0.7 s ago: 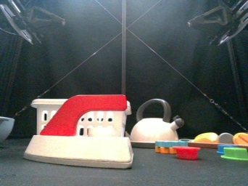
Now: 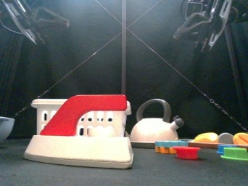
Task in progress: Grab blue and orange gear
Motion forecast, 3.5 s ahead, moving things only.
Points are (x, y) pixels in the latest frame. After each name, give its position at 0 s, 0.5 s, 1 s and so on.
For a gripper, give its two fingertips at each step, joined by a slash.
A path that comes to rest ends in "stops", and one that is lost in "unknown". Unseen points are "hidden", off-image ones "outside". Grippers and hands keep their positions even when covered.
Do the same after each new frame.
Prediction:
left gripper: (68, 24)/(67, 26) (70, 29)/(69, 31) (71, 32)/(71, 34) stops
right gripper: (175, 36)/(176, 38) (184, 61)/(184, 62) (181, 83)/(180, 84) (175, 108)/(173, 110) (172, 128)/(170, 127) (169, 145)/(167, 142) (169, 151)/(167, 147) (170, 154)/(167, 149)

